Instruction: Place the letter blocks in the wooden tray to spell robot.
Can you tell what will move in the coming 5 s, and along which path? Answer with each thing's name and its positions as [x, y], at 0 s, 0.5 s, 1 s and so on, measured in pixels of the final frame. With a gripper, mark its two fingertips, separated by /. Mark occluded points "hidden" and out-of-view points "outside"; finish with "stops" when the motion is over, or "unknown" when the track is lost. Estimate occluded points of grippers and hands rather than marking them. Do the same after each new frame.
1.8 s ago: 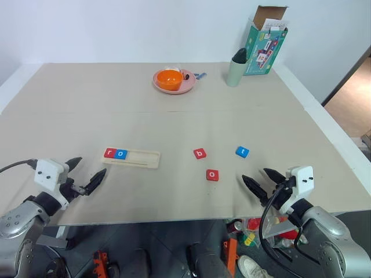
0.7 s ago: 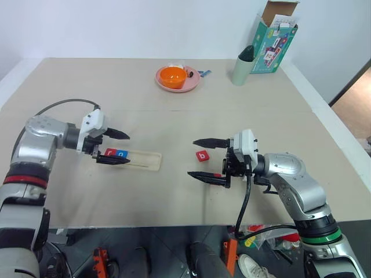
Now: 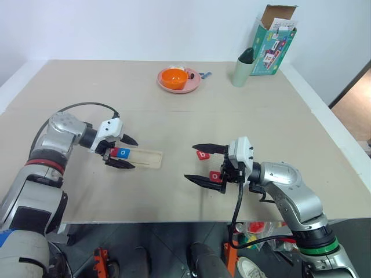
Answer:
wooden tray: [134, 158] [135, 156] [136, 154] [138, 153] [148, 153] [159, 155] [161, 156] stops
red letter r block: [113, 152] [114, 151] [115, 151] [117, 150] [128, 150] [139, 151] [140, 152] stops
blue letter o block: [123, 153] [125, 152] [125, 151] [127, 150] [138, 150] [149, 151] [151, 153] stops
left gripper: [139, 145]/[136, 167] [141, 149]/[138, 169] [140, 152]/[140, 165] [142, 155]/[142, 161] [152, 155]/[152, 161] [163, 156]/[163, 163] [164, 153]/[164, 169] [158, 145]/[160, 167] [145, 146]/[152, 168] [141, 160]/[153, 183] [147, 160]/[159, 184]
right gripper: [192, 147]/[184, 175] [193, 149]/[185, 178] [194, 151]/[185, 180] [193, 152]/[185, 181] [191, 153]/[183, 183] [189, 155]/[181, 184] [189, 155]/[181, 184] [189, 155]/[180, 184] [193, 149]/[182, 174] [203, 138]/[186, 155] [209, 138]/[190, 149]

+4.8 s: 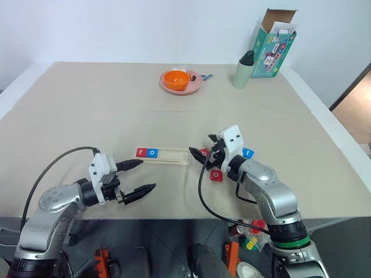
red letter b block: [205, 154] [205, 154] [202, 155] [205, 153] [206, 152] [213, 155] [224, 162] [222, 164] stops
left gripper: [144, 161]/[156, 184] [151, 159]/[163, 184] [154, 162]/[165, 187] [154, 161]/[166, 187] [156, 161]/[169, 187] [157, 162]/[169, 188] stops
right gripper: [208, 136]/[188, 147] [212, 142]/[192, 152] [207, 145]/[190, 153] [205, 145]/[193, 153] [206, 146]/[199, 153] [213, 150]/[207, 157] [223, 156]/[217, 163] [221, 156]/[212, 165] [233, 128]/[216, 146] [218, 149]/[218, 173] [216, 151]/[217, 171]

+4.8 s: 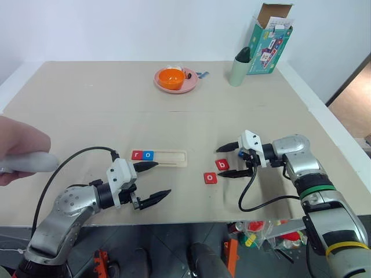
red letter b block: [222, 164] [219, 160] [186, 153] [161, 152] [156, 153] stops
left gripper: [159, 163]/[172, 190] [155, 163]/[169, 189] [138, 159]/[155, 178] [123, 156]/[142, 171] [121, 157]/[140, 171] [121, 155]/[141, 170] [122, 156]/[141, 170] [122, 156]/[142, 171] [129, 159]/[146, 176] [145, 165]/[155, 189] [162, 172]/[165, 202]
right gripper: [216, 151]/[217, 174] [216, 151]/[216, 166] [184, 147]/[183, 159] [159, 146]/[157, 158] [154, 147]/[152, 159] [155, 147]/[153, 159] [155, 147]/[153, 159] [154, 148]/[151, 160] [162, 148]/[158, 166] [183, 153]/[179, 174] [203, 159]/[199, 183]

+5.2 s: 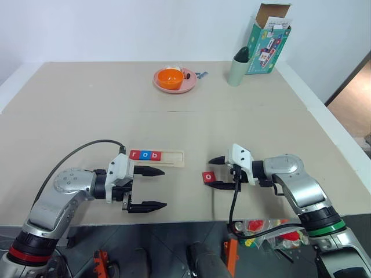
red letter o block: [209, 177] [203, 169] [170, 152] [168, 153] [167, 154] stops
blue letter t block: hidden [243, 152] hidden hidden hidden hidden hidden [242, 152] [241, 152] [239, 152] [221, 153]
left gripper: [165, 173]/[168, 204] [162, 170]/[166, 200] [141, 152]/[153, 174] [139, 152]/[152, 175] [138, 153]/[151, 175] [142, 155]/[154, 179] [153, 160]/[162, 187] [165, 164]/[169, 195] stops
right gripper: [208, 162]/[204, 184] [203, 163]/[201, 175] [169, 146]/[167, 157] [167, 147]/[165, 158] [166, 148]/[164, 160] [179, 145]/[175, 157] [214, 141]/[204, 146] [248, 136]/[233, 134] [246, 141]/[233, 143] [242, 144]/[231, 149] [221, 146]/[214, 153]

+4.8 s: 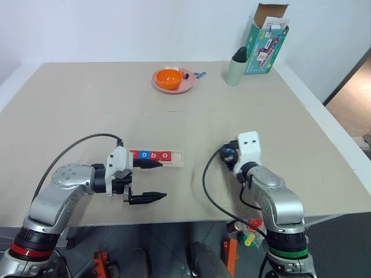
blue letter t block: [228, 152] [211, 154] [204, 155] [203, 155] [204, 155] [197, 155] [187, 155] [180, 155] [178, 156] stops
left gripper: [163, 165]/[167, 195] [162, 163]/[167, 192] [161, 160]/[167, 189] [160, 157]/[168, 185] [159, 150]/[170, 178] [153, 150]/[166, 176] [146, 150]/[160, 175] [141, 151]/[155, 175] [141, 151]/[155, 175] [140, 151]/[155, 174] [139, 150]/[153, 172]
right gripper: [228, 145]/[221, 152] [211, 147]/[204, 155] [206, 147]/[195, 156] [207, 138]/[201, 156] [205, 144]/[203, 165] [197, 147]/[196, 165] [188, 149]/[187, 163] [180, 149]/[179, 161] [178, 149]/[176, 163] [175, 148]/[173, 166] [168, 131]/[166, 153]

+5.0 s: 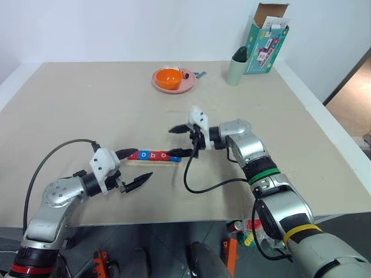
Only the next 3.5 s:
left gripper: [139, 150]/[153, 172] [133, 153]/[148, 175] [134, 153]/[150, 174] [136, 153]/[152, 175] [138, 154]/[153, 175] [136, 155]/[152, 175] [134, 155]/[150, 175] [132, 155]/[149, 174]
right gripper: [168, 131]/[166, 153] [169, 138]/[163, 160] [169, 152]/[168, 157] [170, 154]/[169, 158] [170, 156]/[169, 160] [162, 158]/[160, 160] [160, 157]/[158, 160] [158, 157]/[156, 159]

